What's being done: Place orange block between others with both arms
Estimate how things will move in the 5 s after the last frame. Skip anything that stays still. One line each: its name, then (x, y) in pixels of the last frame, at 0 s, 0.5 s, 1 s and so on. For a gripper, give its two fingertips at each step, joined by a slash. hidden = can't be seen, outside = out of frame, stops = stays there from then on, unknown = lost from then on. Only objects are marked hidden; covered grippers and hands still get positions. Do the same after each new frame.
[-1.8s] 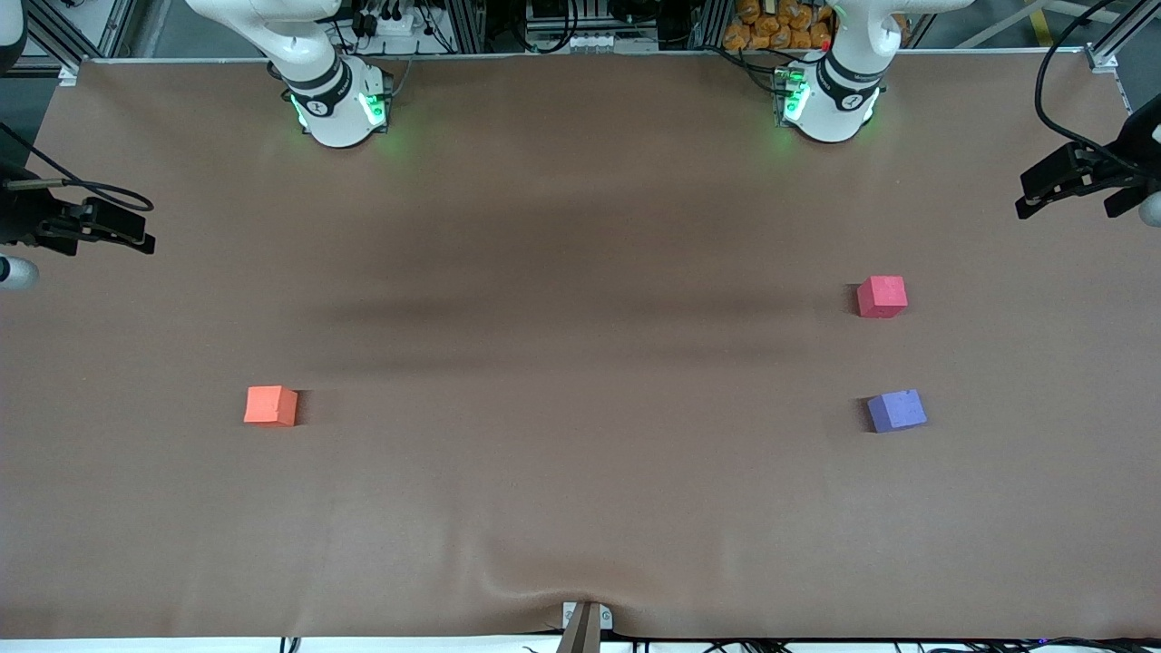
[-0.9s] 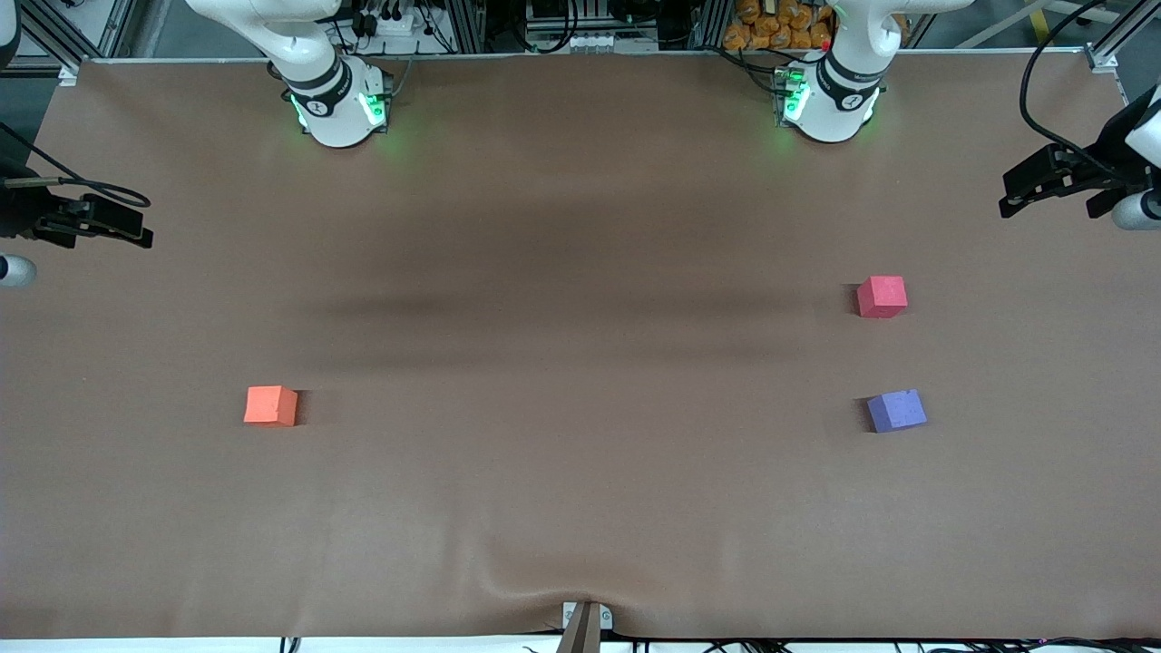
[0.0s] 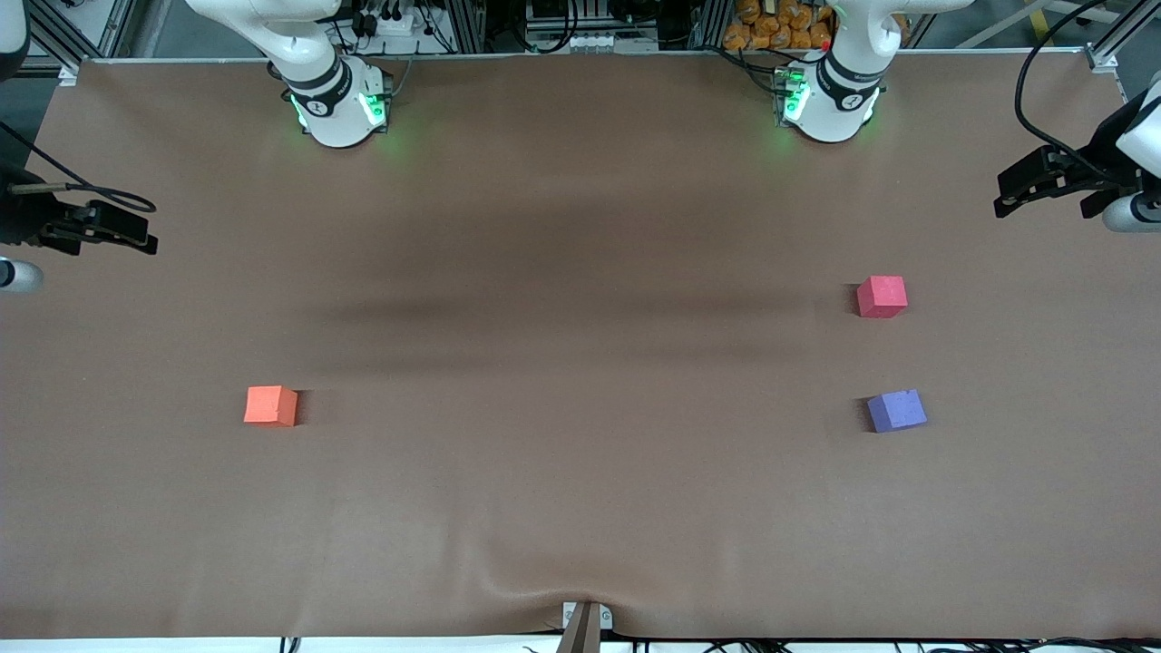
orange block: (272, 406) (272, 406) (272, 406) (272, 406) (272, 406) (272, 406) (271, 406) (272, 408) (323, 406) (441, 382) (544, 350)
robot's right gripper: (83, 248)/(153, 247) (125, 289)/(190, 287) (192, 340)/(248, 339) (210, 370)/(263, 370) (229, 392)/(280, 390) (239, 402)/(288, 399) (239, 406)/(288, 403) (248, 407)/(276, 406) (291, 408)/(318, 404) (428, 376)/(455, 375) (529, 339)/(556, 341)

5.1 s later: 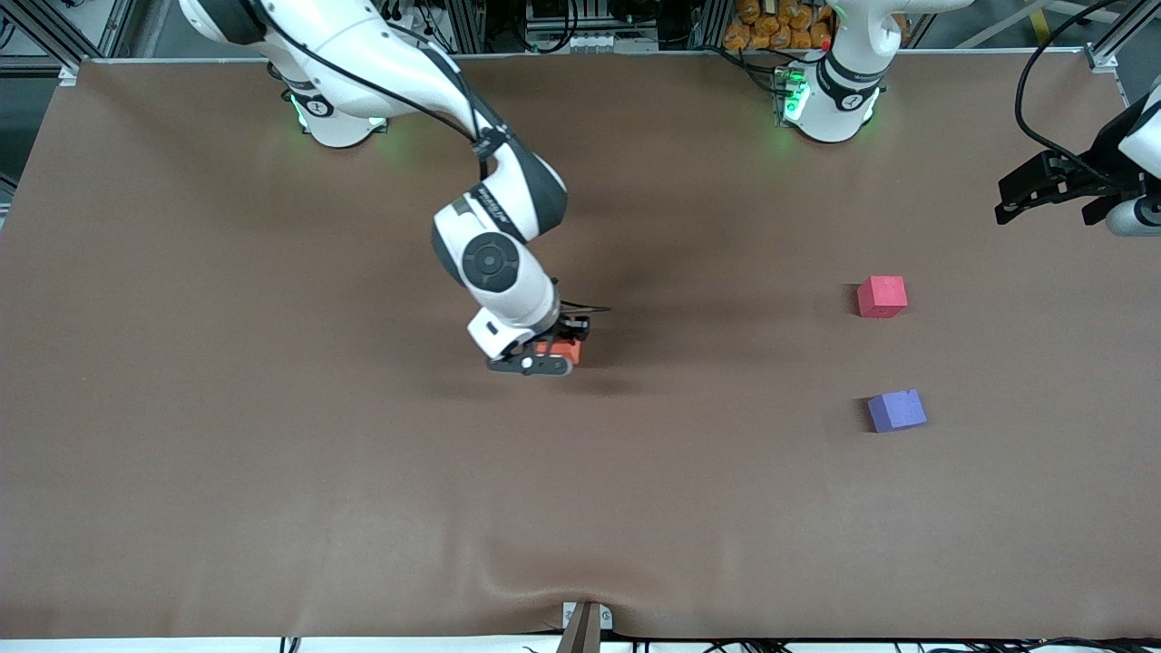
orange block: (561, 346) (579, 343) stops
robot's left gripper: (1002, 218)/(1082, 217) (1001, 218)/(1082, 217) (1001, 218)/(1082, 217) (1000, 218)/(1080, 218) (1001, 217)/(1081, 217) (1002, 216)/(1083, 216) (1004, 214)/(1087, 215) (914, 227)/(991, 226) (677, 289)/(741, 283) (570, 327)/(622, 320) (563, 333)/(612, 329)
robot's right gripper: (543, 338)/(569, 340) (575, 337)/(601, 336) (566, 339)/(604, 338) (562, 346)/(611, 344) (439, 354)/(496, 356) (272, 349)/(330, 352) (169, 290)/(229, 292) (94, 253)/(157, 259) (49, 239)/(121, 243) (34, 234)/(109, 237) (44, 239)/(118, 242)

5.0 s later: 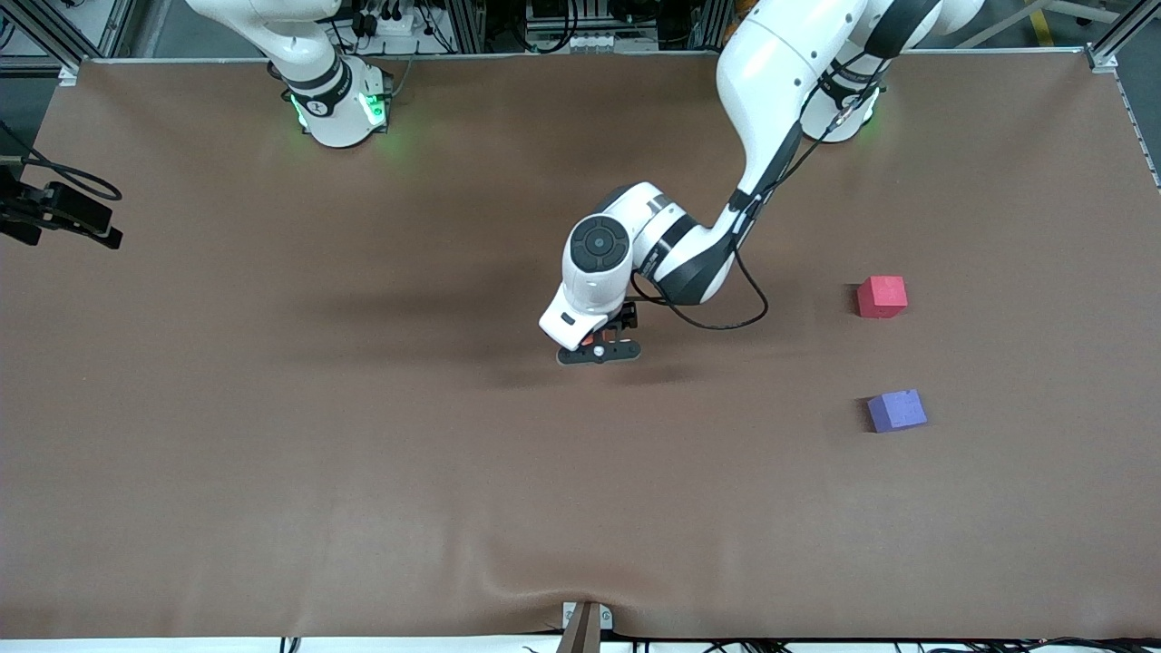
orange block: (588, 341) (588, 341) (595, 348) (650, 366) (746, 375) (819, 368) (862, 362) (878, 358) (895, 355) stops
robot's left gripper: (563, 333)/(612, 329) (564, 338)/(611, 335) (574, 341)/(602, 341) (623, 370)/(653, 368) (719, 370)/(751, 370) (814, 359)/(847, 357) (869, 357)/(900, 356) (884, 350)/(913, 350) (888, 350)/(916, 348) (879, 351)/(907, 350) (879, 349)/(906, 350)
robot's right gripper: (43, 239)/(117, 242) (48, 240)/(122, 243) (41, 266)/(113, 271) (49, 298)/(119, 303) (58, 308)/(128, 313) (69, 310)/(140, 313) (66, 289)/(138, 292) (77, 266)/(147, 270) (91, 255)/(160, 260) stops

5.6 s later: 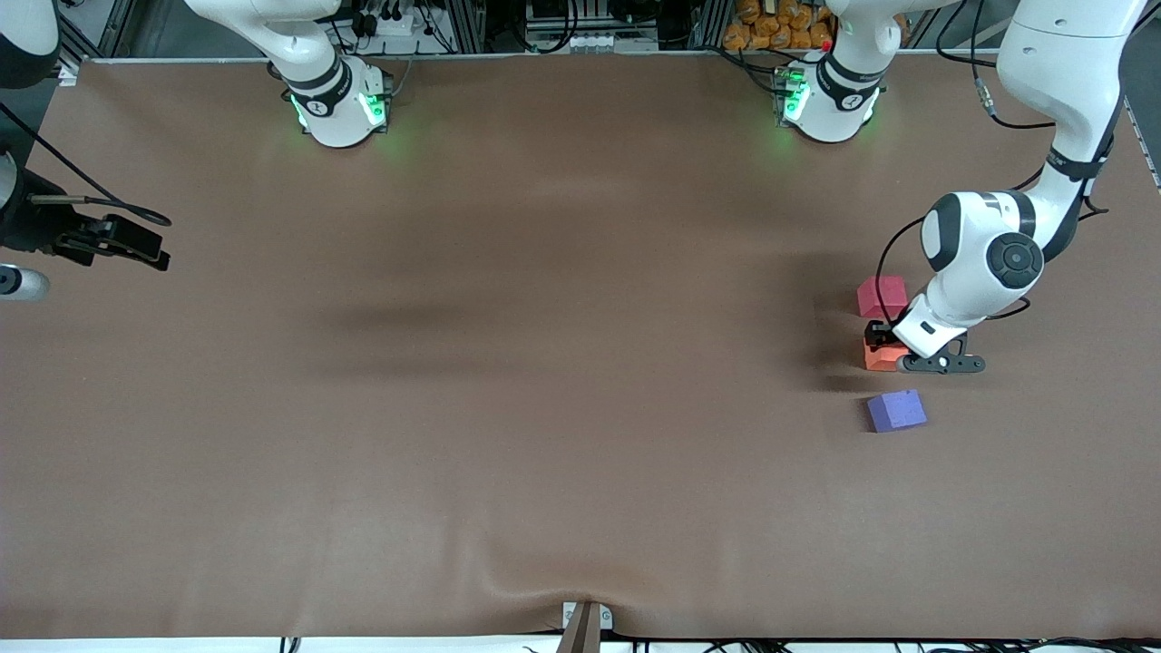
robot's left gripper: (874, 349)/(901, 349) (870, 349)/(897, 350) (863, 349)/(907, 350) (889, 366)/(941, 367) (974, 347)/(1046, 347) (1015, 300)/(1093, 299) (1046, 270)/(1132, 269) (1035, 223)/(1123, 223) (1015, 214)/(1098, 216) (1004, 203)/(1087, 205) (1012, 202)/(1095, 203)

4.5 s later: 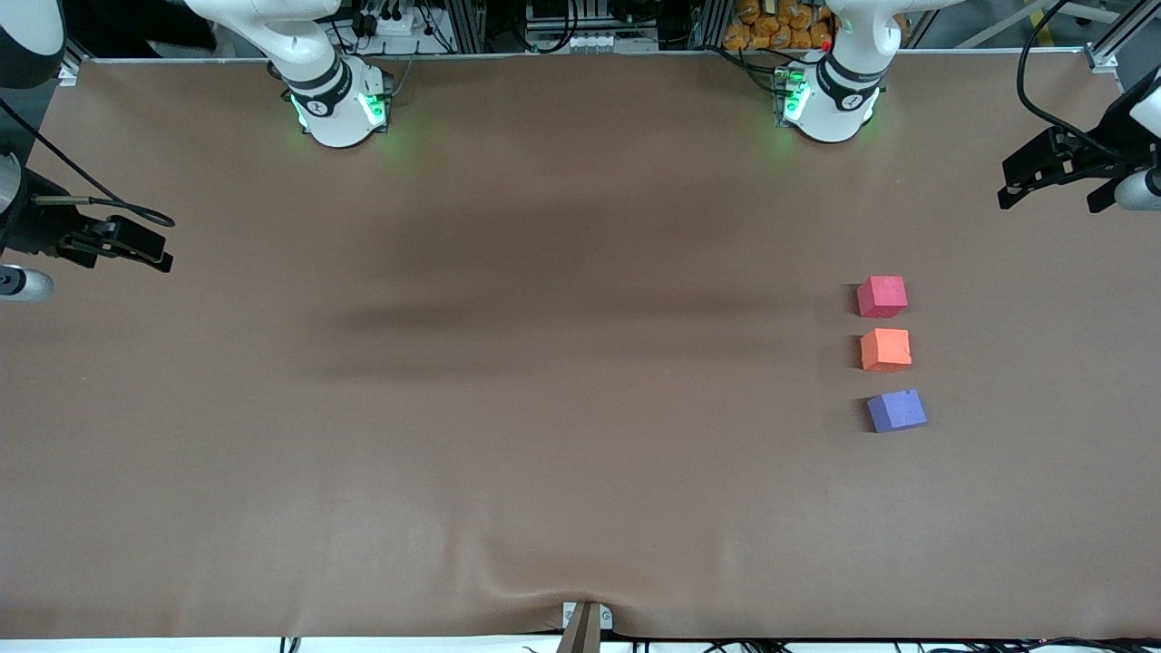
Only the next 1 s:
robot's left gripper: (1005, 203)/(1087, 205) (1012, 201)/(1095, 202) (1029, 200)/(1112, 199)

